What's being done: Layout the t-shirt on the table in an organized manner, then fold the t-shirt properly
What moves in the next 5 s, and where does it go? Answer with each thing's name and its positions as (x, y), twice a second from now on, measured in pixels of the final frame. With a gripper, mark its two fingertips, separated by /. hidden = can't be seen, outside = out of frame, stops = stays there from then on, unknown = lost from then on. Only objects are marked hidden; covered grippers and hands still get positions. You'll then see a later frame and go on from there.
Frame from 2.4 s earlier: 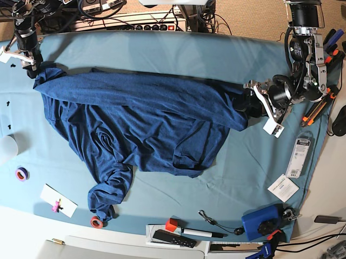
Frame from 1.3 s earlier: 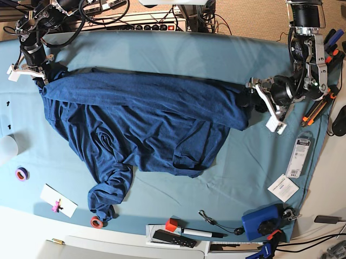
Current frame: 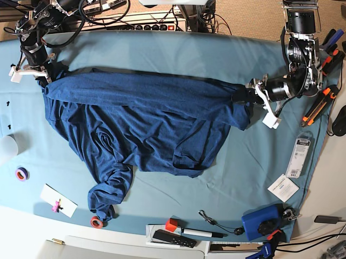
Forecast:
blue t-shirt: (136, 121) (138, 119) (142, 112) (142, 104) (145, 98) (147, 102) (153, 108) (153, 104) (155, 101) (155, 100) (155, 97)
robot's left gripper: (237, 102)/(236, 102) (248, 90)/(247, 90) (265, 81)/(264, 81) (279, 75)/(278, 75) (290, 68)/(290, 67) (290, 68)/(290, 68) (291, 68)/(290, 68) (291, 68)/(291, 68) (294, 71)/(289, 69) (296, 75)/(289, 73) (298, 88)/(290, 85)
robot's right gripper: (54, 86)/(53, 86) (54, 74)/(53, 73) (48, 63)/(47, 63) (41, 48)/(40, 47) (35, 43)/(34, 43) (33, 68)/(33, 67) (50, 105)/(49, 105) (52, 66)/(51, 65) (57, 63)/(49, 59) (54, 66)/(45, 62) (36, 78)/(27, 74)

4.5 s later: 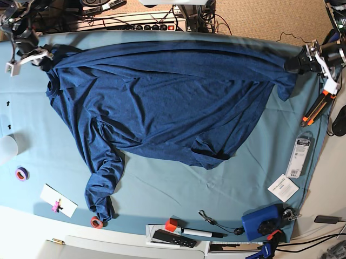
robot's left gripper: (296, 76)/(289, 74) (298, 88)/(290, 85) (309, 91)/(299, 89) (310, 130)/(300, 126) (248, 153)/(237, 144) (203, 144)/(193, 133) (204, 144)/(195, 136) (206, 148)/(205, 147) (222, 153)/(213, 143) (223, 157)/(217, 151) (232, 167)/(232, 167)
robot's right gripper: (52, 66)/(44, 62) (35, 78)/(27, 74) (32, 89)/(24, 84) (28, 106)/(19, 102) (72, 124)/(61, 123) (103, 122)/(92, 123) (110, 115)/(100, 115) stops

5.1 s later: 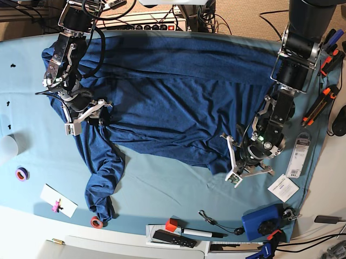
blue t-shirt: (157, 97) (159, 98) (160, 98) (161, 98) (161, 98) (161, 98) (161, 98) (161, 97) (163, 97) (162, 94) (159, 87)
robot's left gripper: (235, 169)/(235, 169) (257, 173)/(257, 173) (257, 171)/(243, 164) (267, 165)/(255, 166) (232, 167)/(221, 166) (233, 166)/(232, 166) (233, 166)/(232, 166) (233, 166)/(232, 166) (235, 168)/(235, 168) (243, 167)/(242, 167) (257, 144)/(257, 144)
robot's right gripper: (112, 116)/(102, 115) (112, 116)/(102, 115) (112, 116)/(102, 115) (112, 116)/(102, 115) (112, 116)/(102, 115) (101, 117)/(89, 117) (69, 128)/(56, 126) (88, 129)/(78, 126) (86, 126)/(85, 125) (82, 121)/(80, 121) (72, 102)/(71, 103)

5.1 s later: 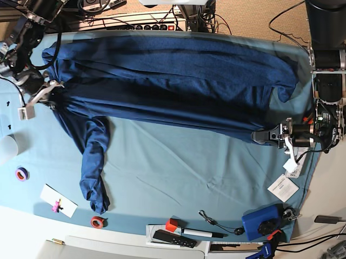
blue t-shirt: (158, 86) (158, 82) (158, 81) (158, 80) (158, 80) (158, 80) (159, 80) (160, 80) (161, 80) (163, 79) (167, 77)
robot's left gripper: (256, 142)/(255, 142) (254, 129)/(254, 129) (254, 122)/(254, 122) (259, 123)/(254, 123) (298, 169)/(292, 168) (294, 167)/(288, 167) stops
robot's right gripper: (65, 104)/(64, 104) (67, 90)/(66, 90) (68, 82)/(67, 82) (63, 90)/(53, 91) (55, 112)/(45, 112) (73, 127)/(66, 124) (88, 138)/(79, 137) (84, 138)/(76, 136) (94, 134)/(94, 134) (90, 140)/(89, 140) (105, 92)/(104, 93)

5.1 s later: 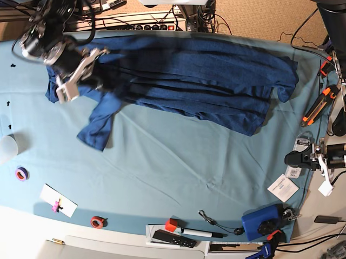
robot's left gripper: (293, 167)/(287, 167) (293, 167)/(287, 167) (293, 167)/(287, 167) (290, 167)/(284, 167) (262, 168)/(256, 167) (259, 168)/(253, 167) (259, 168)/(254, 167) stops
robot's right gripper: (113, 84)/(112, 85) (129, 80)/(128, 81) (161, 80)/(160, 81) (149, 96)/(136, 100) (78, 108)/(67, 104) (97, 119)/(90, 114) (117, 121)/(117, 121) (168, 124)/(167, 125) (233, 99)/(232, 100) (258, 84)/(257, 85) (259, 87)/(251, 104)

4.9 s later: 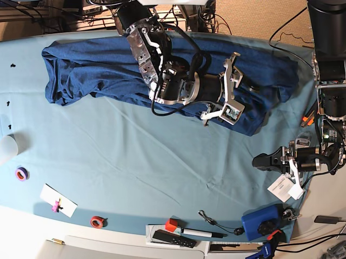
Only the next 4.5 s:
blue t-shirt: (174, 75) (174, 75) (174, 75) (174, 75) (174, 75) (174, 75) (174, 75) (174, 75) (173, 75) (165, 74)
robot's left gripper: (261, 170)/(255, 169) (272, 167)/(266, 166) (278, 156)/(272, 155) (268, 139)/(261, 133) (278, 103)/(269, 96) (297, 117)/(287, 113) (280, 97)/(272, 95) (261, 100)/(253, 98) (254, 98)/(248, 96) (243, 95)/(243, 94)
robot's right gripper: (259, 83)/(251, 101) (194, 142)/(178, 151) (115, 129)/(101, 131) (102, 115)/(88, 118) (116, 89)/(104, 93) (115, 92)/(102, 98) (111, 89)/(96, 95) (83, 86)/(68, 88) (54, 80)/(40, 79) (53, 80)/(40, 78)

